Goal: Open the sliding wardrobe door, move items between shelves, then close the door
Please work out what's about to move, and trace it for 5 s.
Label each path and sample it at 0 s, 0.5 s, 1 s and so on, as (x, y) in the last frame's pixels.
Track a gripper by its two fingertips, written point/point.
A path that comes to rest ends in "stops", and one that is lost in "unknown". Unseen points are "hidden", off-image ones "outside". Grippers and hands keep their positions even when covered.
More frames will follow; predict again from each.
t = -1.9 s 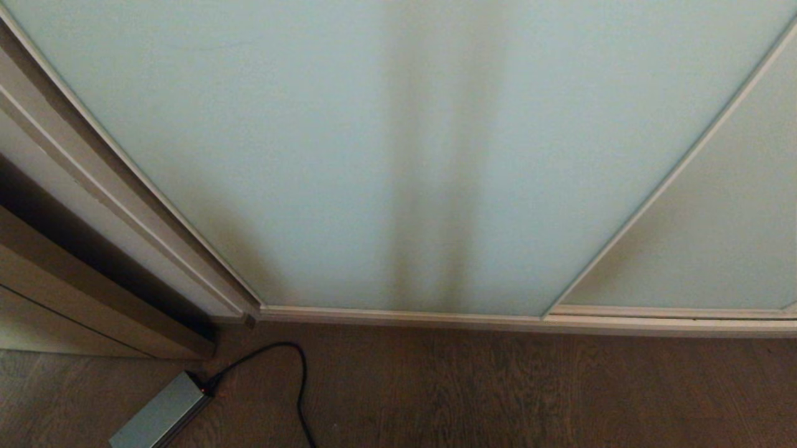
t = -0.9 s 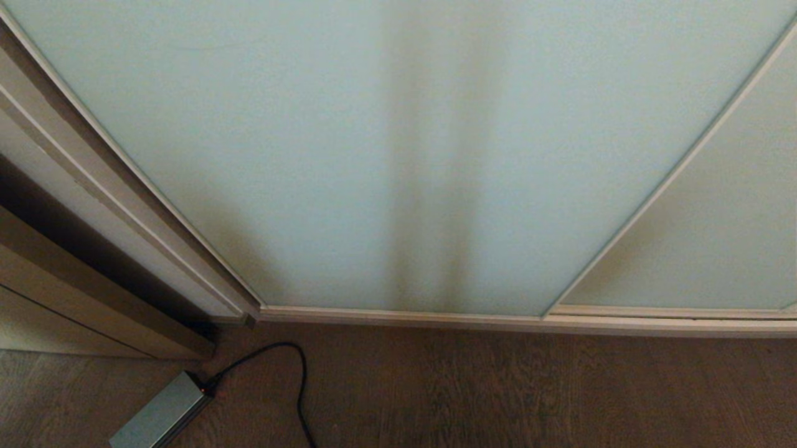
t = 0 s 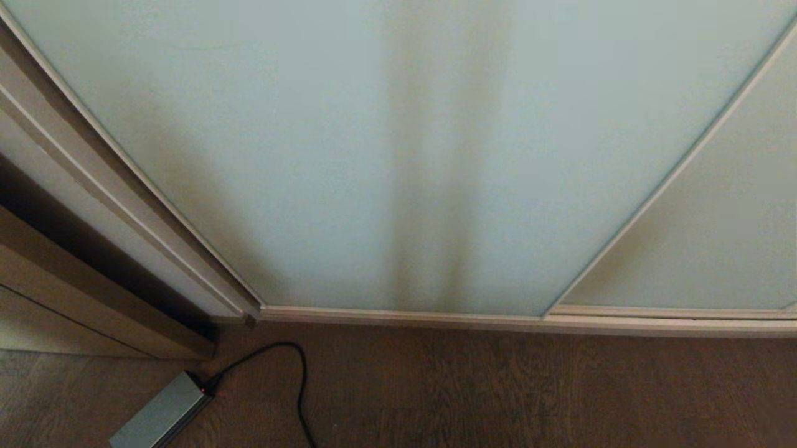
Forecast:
frosted glass sliding door: (402, 132) (402, 132) (402, 132) (402, 132) (402, 132) (402, 132) (406, 132) (414, 133) (421, 134) stops

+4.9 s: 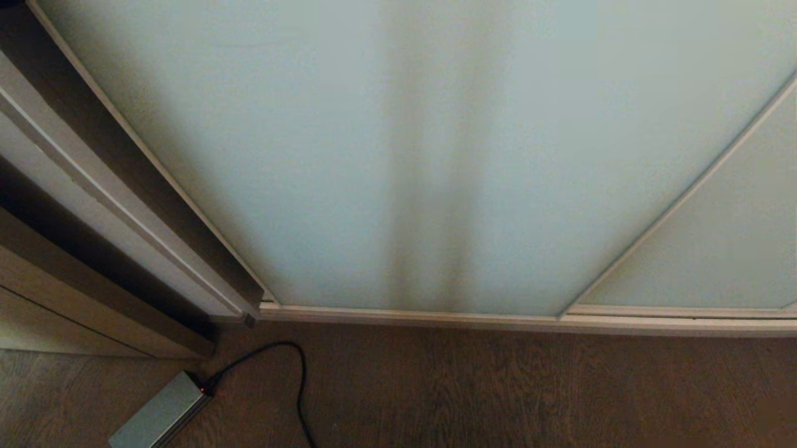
frosted glass sliding door: (426, 134) (432, 134) (464, 139) (522, 146) (563, 152) (603, 158) (634, 165) (662, 174) (683, 185) (700, 201) (707, 213)
black shoulder bag: hidden hidden hidden (337, 238) (337, 238) (337, 238) (337, 238) (337, 238) (337, 238) (336, 235) (333, 217)
robot's left gripper: outside outside outside outside outside (73, 42)/(75, 42) outside outside outside stops

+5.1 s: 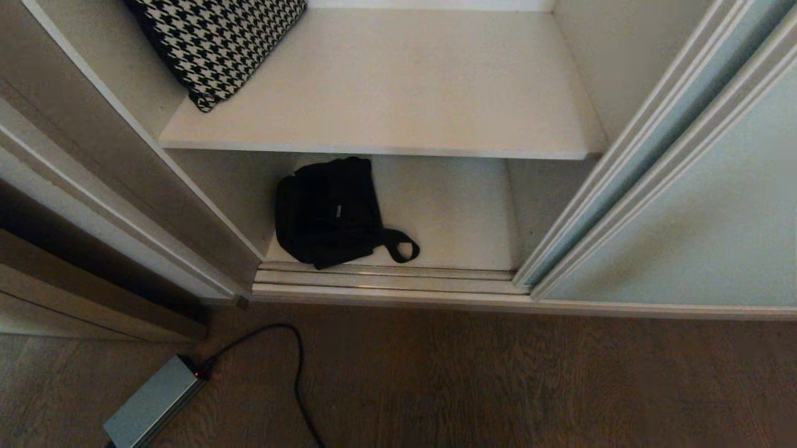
black shoulder bag: (333, 214) (326, 189) (317, 163) (306, 134) (298, 116) stops
robot's left gripper: outside outside outside outside outside outside (30, 406)/(32, 406) (175, 336)/(176, 336) (224, 244)/(236, 232) (232, 213)/(257, 187) (239, 203)/(267, 174)

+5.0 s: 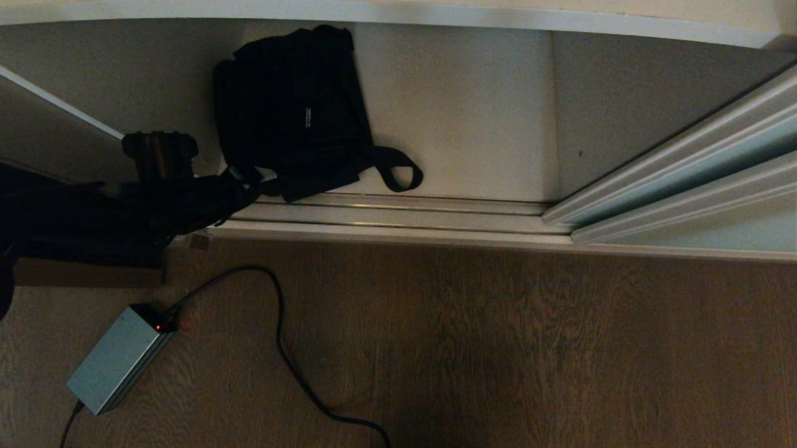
black shoulder bag: (298, 115) (298, 114) (298, 112) (299, 113) (300, 113) (301, 117) (302, 120) (285, 154) (264, 193) (240, 231) (183, 259)
robot's left gripper: (239, 203)/(267, 174) (257, 190)/(284, 162) (260, 168)/(286, 141) (271, 177)/(296, 152) (285, 175)/(298, 163) (291, 170)/(296, 166) (287, 172)/(292, 168) (280, 184)/(286, 179) (255, 206)/(262, 200) (199, 231)/(208, 224) (81, 300)/(92, 291)

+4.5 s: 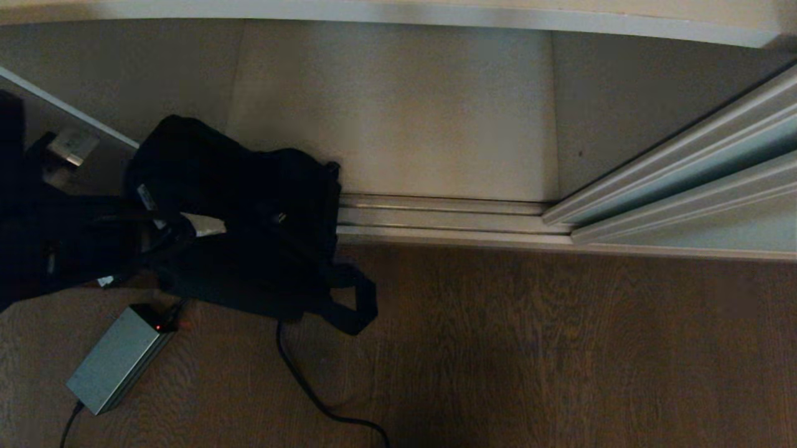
frosted glass sliding door: (722, 218) (722, 218) (722, 218) (722, 218) (722, 219) (720, 220) (716, 222) (713, 221) (710, 216) (707, 210) (706, 207)
black shoulder bag: (244, 229) (187, 257) (130, 285) (77, 312) (74, 328) (73, 347) (75, 358) (77, 365) (84, 377) (87, 390) (86, 396)
robot's left gripper: (205, 230)/(214, 223) (91, 295)/(102, 286) outside outside stops

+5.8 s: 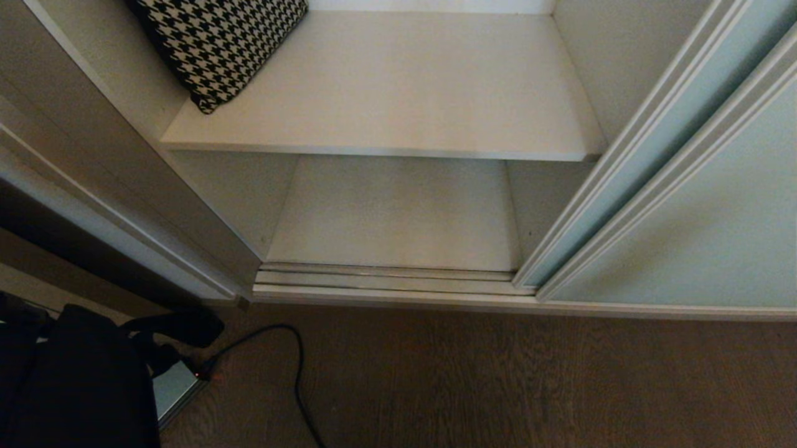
frosted glass sliding door: (710, 215) (710, 216) (707, 210) (706, 208) (709, 237) (712, 265) (715, 290) stops
black shoulder bag: (83, 387) (90, 383) (90, 391) (93, 398) (92, 398) (91, 398) (93, 387) (116, 307) (139, 227) (235, 98) (289, 67)

